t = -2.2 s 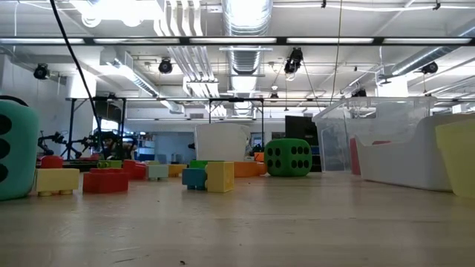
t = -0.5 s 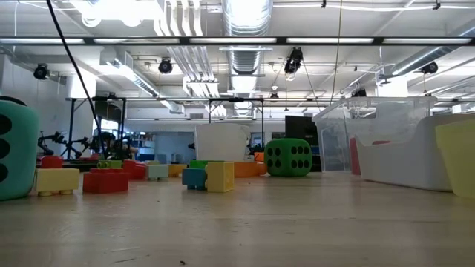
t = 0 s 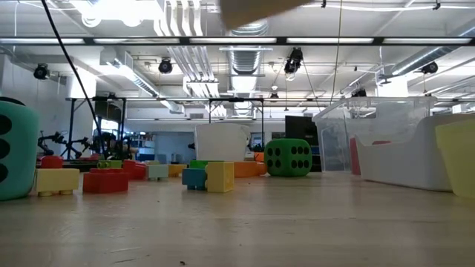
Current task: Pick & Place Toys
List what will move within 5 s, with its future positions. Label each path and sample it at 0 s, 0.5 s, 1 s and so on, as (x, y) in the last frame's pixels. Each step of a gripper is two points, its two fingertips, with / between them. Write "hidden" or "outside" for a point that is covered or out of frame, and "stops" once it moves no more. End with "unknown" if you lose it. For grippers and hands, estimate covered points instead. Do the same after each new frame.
white square packet: (260, 0) (348, 30) (410, 80) (415, 102) (420, 123) (418, 134) (415, 142) (413, 145) hidden hidden hidden
robot's right gripper: outside (334, 9)/(337, 14) (390, 65)/(394, 65) (407, 87)/(411, 86) (413, 118)/(416, 115) (410, 131)/(413, 127) (405, 136)/(408, 132) (404, 138)/(406, 134) (407, 153)/(416, 137) (408, 150)/(416, 135) (409, 137)/(416, 122)

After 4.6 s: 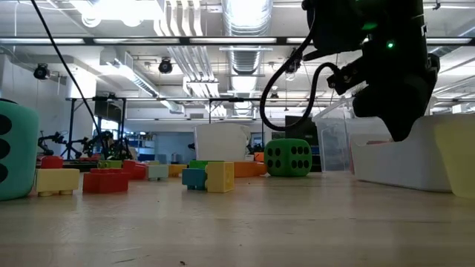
yellow toy brick: (220, 177) (220, 177) (220, 177) (220, 177) (220, 177) (220, 177) (220, 177) (220, 177) (220, 176) (223, 176) (239, 159)
robot's right gripper: (407, 149)/(414, 133) (409, 130)/(415, 115) (392, 69)/(396, 67) (379, 15)/(375, 31) (259, 42)/(277, 59) (225, 100)/(241, 107) (207, 129)/(222, 127) (213, 151)/(227, 147) (214, 175)/(229, 167) (217, 176)/(227, 171) (229, 175)/(237, 172)

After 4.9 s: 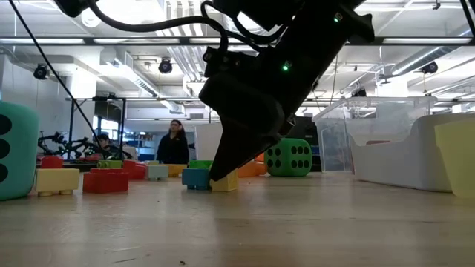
yellow toy brick: (224, 176) (297, 92) hidden hidden hidden hidden hidden hidden hidden hidden hidden
robot's right gripper: (220, 177)/(228, 173) (274, 105)/(278, 109) outside outside outside outside outside outside outside outside (230, 29)/(257, 54)

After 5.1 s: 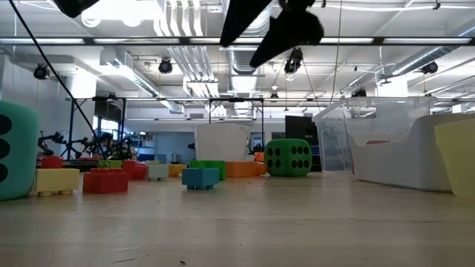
blue toy brick: (200, 179) (200, 179) (200, 179) (200, 179) (201, 179) (230, 156) (278, 119) (326, 82) hidden hidden hidden
robot's right gripper: (228, 45)/(254, 65) (209, 84)/(235, 100) (182, 114)/(211, 124) (189, 154)/(218, 155) (191, 187)/(219, 182) (200, 190)/(212, 188) (222, 181)/(232, 179) (324, 94)/(328, 99) outside outside outside

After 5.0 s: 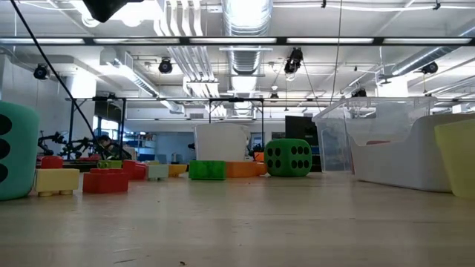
robot's left gripper: outside outside outside outside outside outside outside (142, 1)/outside outside (124, 6)/outside (120, 9)/outside
robot's right gripper: outside outside outside outside outside outside outside outside (358, 13)/(367, 24) (271, 65)/(289, 66) (260, 102)/(280, 100)

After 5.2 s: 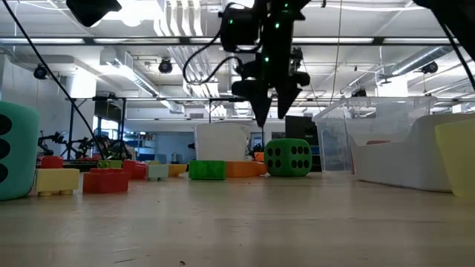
green foam die: (288, 157) (288, 157) (292, 157) (294, 157) (295, 157) (295, 156) (290, 137) (299, 106) (321, 75) (335, 70) (338, 94)
robot's right gripper: (262, 123)/(281, 117) (267, 142)/(284, 131) (281, 151)/(295, 137) (288, 162)/(301, 146) (291, 162)/(299, 153) (290, 159)/(298, 151) (285, 136)/(291, 130) (285, 85)/(291, 81) (322, 53)/(329, 50) (329, 61)/(339, 59) (331, 85)/(341, 81)

